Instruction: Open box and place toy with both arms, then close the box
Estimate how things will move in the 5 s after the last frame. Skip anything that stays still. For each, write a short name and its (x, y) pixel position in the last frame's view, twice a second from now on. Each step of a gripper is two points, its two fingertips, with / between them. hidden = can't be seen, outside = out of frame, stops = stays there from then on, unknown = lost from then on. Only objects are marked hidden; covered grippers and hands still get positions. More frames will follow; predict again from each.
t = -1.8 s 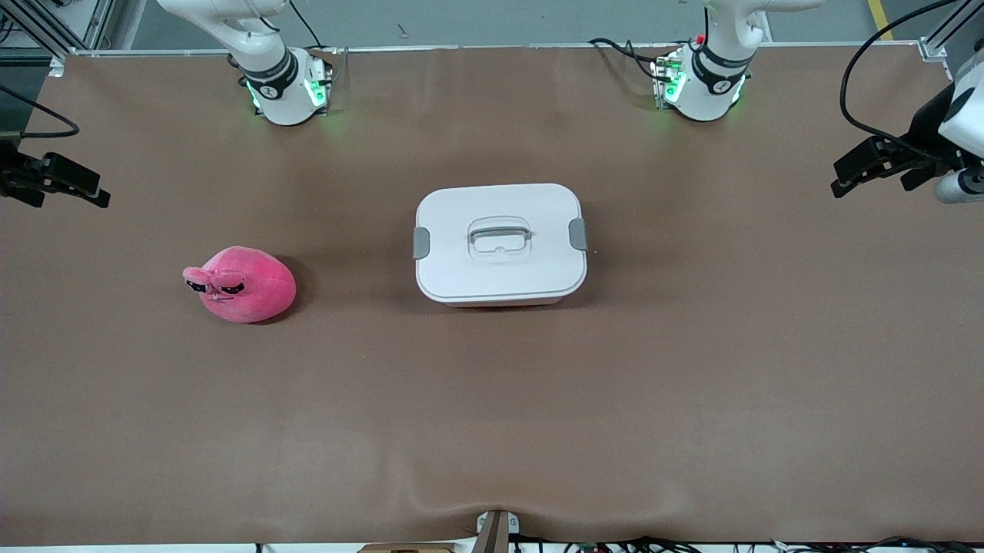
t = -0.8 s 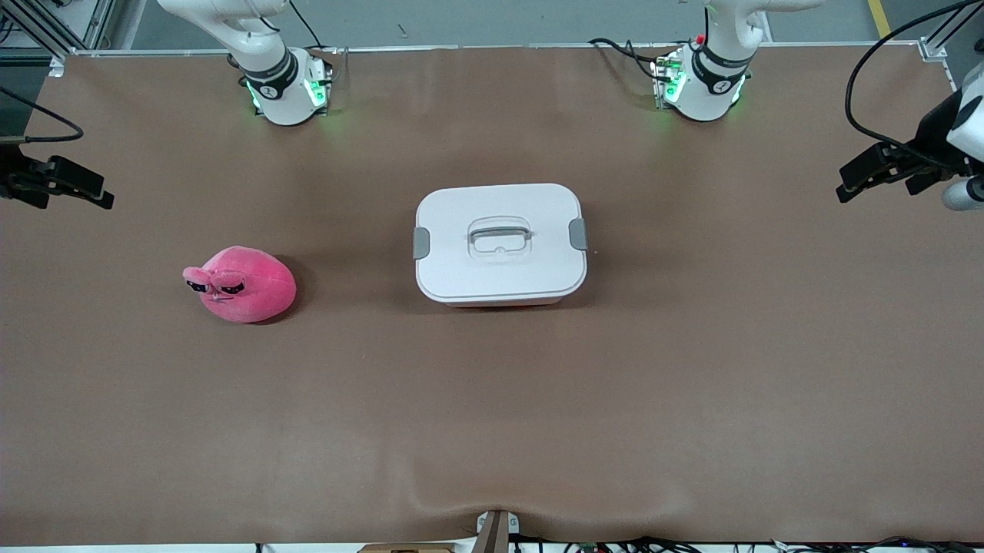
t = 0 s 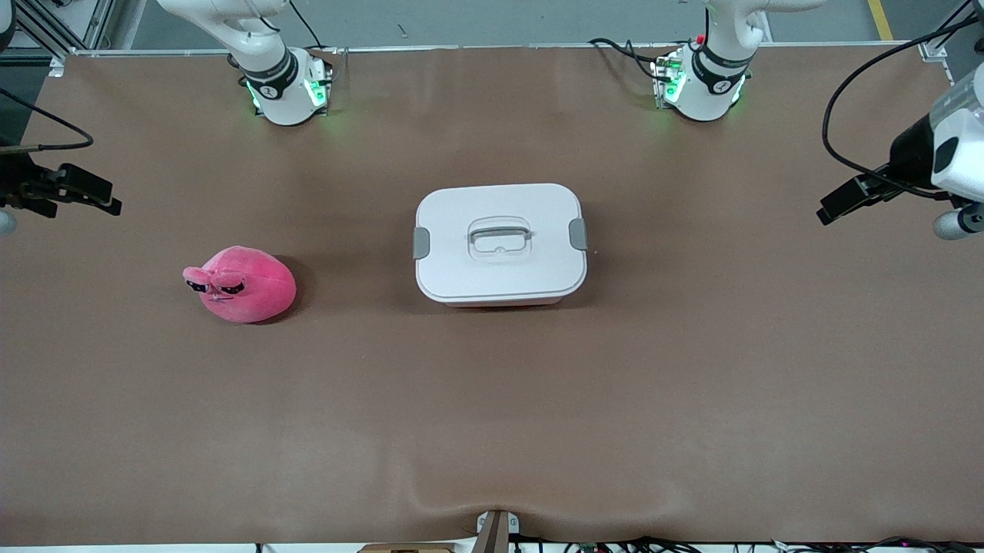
robot's left gripper: (825, 219)/(880, 198) (776, 224)/(825, 193) (725, 231)/(769, 195) (686, 243)/(724, 204) (652, 243)/(683, 200) (610, 251)/(632, 205) (575, 255)/(591, 207) (542, 255)/(552, 208) (518, 256)/(524, 211) (499, 249)/(501, 205) (499, 252)/(500, 209)
robot's right gripper: (57, 211)/(117, 209) (79, 226)/(137, 222) (114, 247)/(169, 242) (150, 271)/(202, 261) (183, 278)/(231, 267) (196, 281)/(241, 271) (205, 283)/(250, 273) (210, 284)/(253, 274) (213, 283)/(256, 273) (222, 279)/(255, 271) (235, 278)/(251, 274)

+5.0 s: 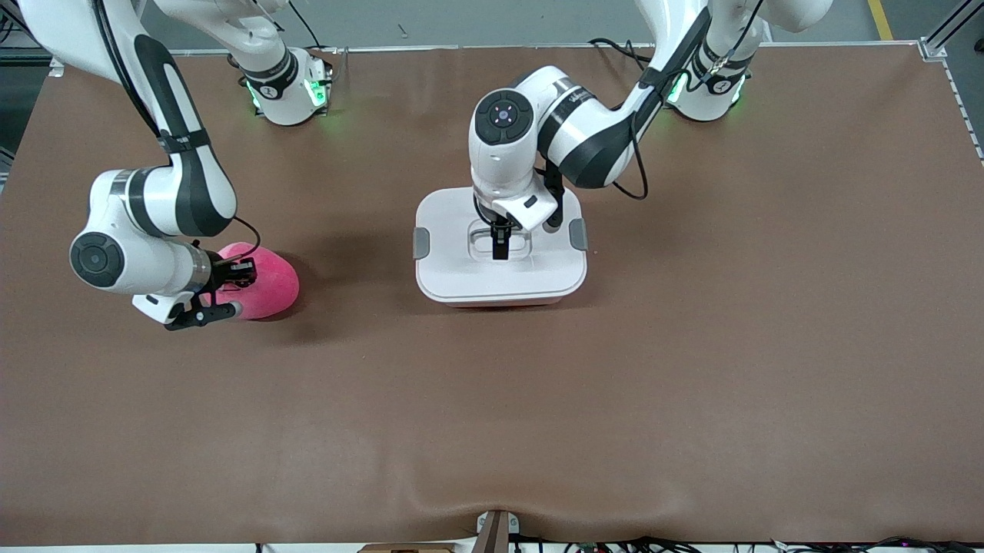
pink plush toy: (248, 281) (249, 289) (231, 301) (207, 316) (184, 323) (172, 326) (191, 325) (211, 318) (231, 311) (274, 292) (327, 267)
white box lid with handle: (500, 243) (500, 243) (500, 243) (500, 241) (500, 239) (500, 238) (506, 238) (521, 243) (536, 249) (570, 259) (615, 272)
robot's left gripper: (499, 252)/(500, 209) (502, 253)/(502, 211) (498, 246)/(498, 215) (498, 234)/(498, 231) (498, 234)/(498, 231) (498, 233)/(498, 229) (503, 232)/(503, 229) (505, 232)/(505, 229) (526, 241)/(526, 237) (571, 250)/(570, 247) (614, 265)/(614, 262)
robot's right gripper: (235, 278)/(251, 274) (236, 281)/(243, 279) (214, 290)/(220, 286) (187, 298)/(192, 292) (164, 301)/(168, 294) (154, 301)/(156, 294) (165, 300)/(165, 292) (177, 296)/(177, 289) (207, 284)/(206, 277) (258, 260)/(257, 253) (328, 231)/(325, 225)

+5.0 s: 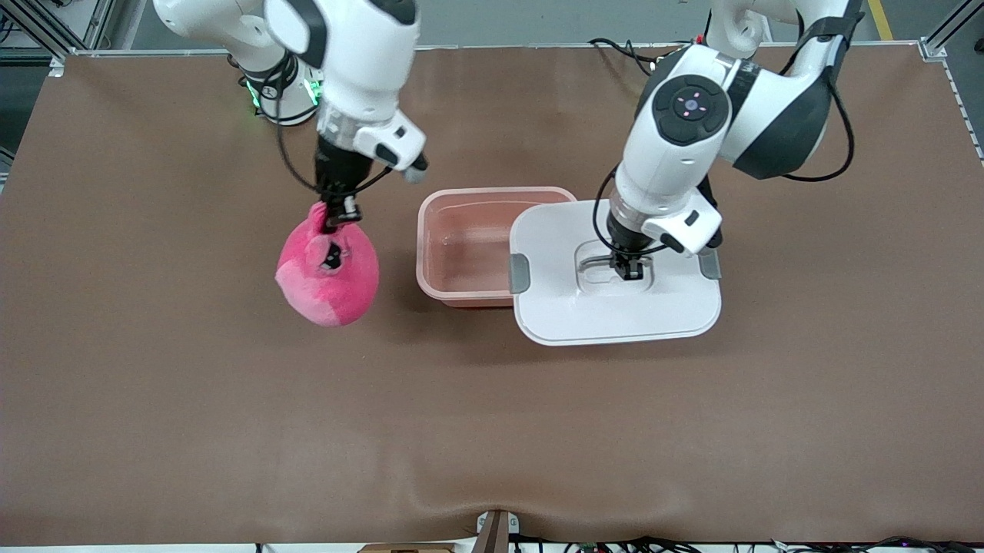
pink plush toy: (327, 267) (391, 244) (423, 231) (429, 229) (467, 239) (507, 249) (518, 252) (518, 252) (518, 252) hidden hidden
white box lid with handle: (615, 272) (648, 283) (684, 288) (706, 293) (709, 294) (710, 295) (689, 289) (660, 281) (631, 272) (600, 263) (569, 255)
robot's left gripper: (615, 265)/(614, 262) (649, 278)/(648, 274) (685, 285)/(684, 282) (708, 289)/(708, 285) (715, 291)/(715, 287) (714, 291)/(714, 287) (708, 290)/(708, 286) (671, 280)/(670, 276) (636, 267)/(636, 264) (605, 255)/(605, 252) (569, 248)/(568, 245)
robot's right gripper: (328, 230)/(326, 224) (397, 208)/(394, 203) (433, 199)/(430, 194) (437, 199)/(429, 184) (435, 187)/(418, 147) (352, 246)/(353, 199) (254, 301)/(272, 252) (168, 307)/(204, 260) (110, 284)/(158, 244) (99, 244)/(157, 218) (92, 219)/(151, 205)

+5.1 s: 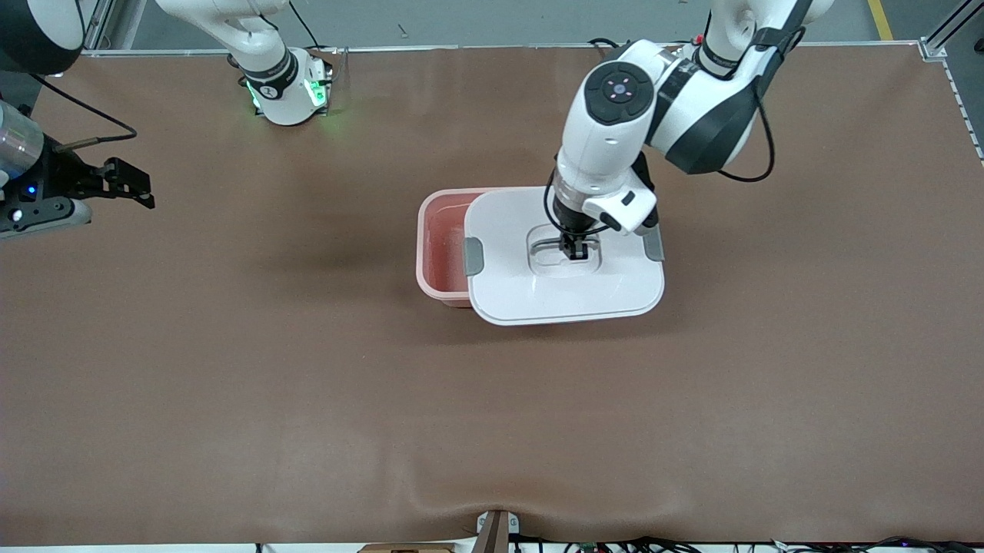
white box lid with handle: (564, 255) (536, 252) (515, 247) (510, 246) (506, 245) stops
robot's left gripper: (564, 248)/(563, 244) (535, 246)/(534, 242) (515, 241)/(515, 237) (510, 237)/(510, 234) (505, 238)/(505, 235) stops
robot's right gripper: (90, 217)/(150, 203) (60, 209)/(124, 204) (44, 210)/(102, 214) (54, 194)/(112, 196) stops

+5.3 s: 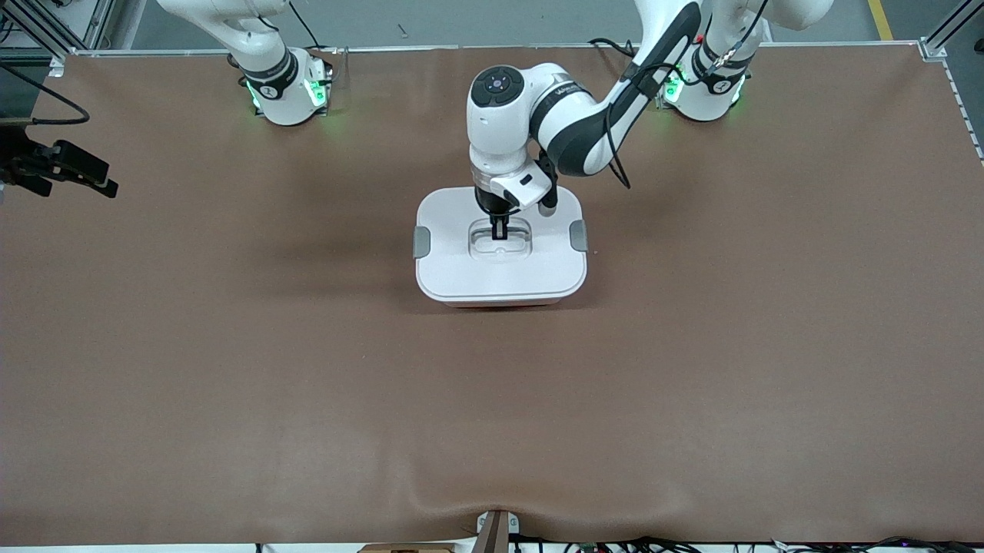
robot's left gripper: (498, 238)/(498, 235) (498, 237)/(498, 235) (495, 246)/(495, 224) (497, 252)/(497, 213) (527, 262)/(530, 221) (562, 274)/(569, 231) (603, 282)/(615, 237) (671, 292)/(689, 246) (739, 290)/(765, 246) (795, 280)/(829, 242) (812, 245)/(860, 213)

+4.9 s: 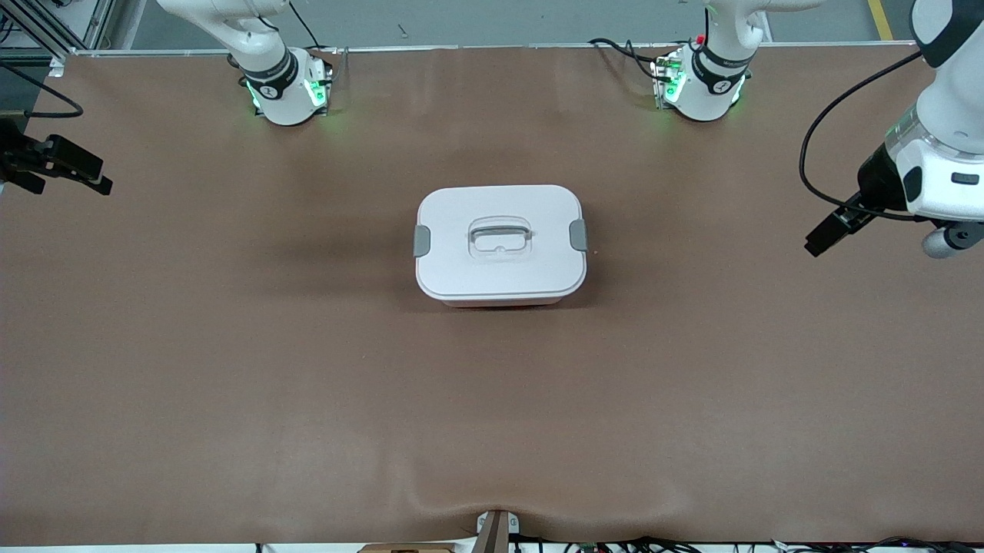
robot's left gripper: (813, 252)/(858, 219) (815, 209)/(869, 184) (819, 190)/(874, 171) (838, 180)/(897, 168) (827, 164)/(890, 159) (827, 163)/(891, 160) (829, 163)/(892, 160) (840, 166)/(906, 158) (839, 166)/(905, 158) (840, 174)/(905, 167) (842, 179)/(907, 171)

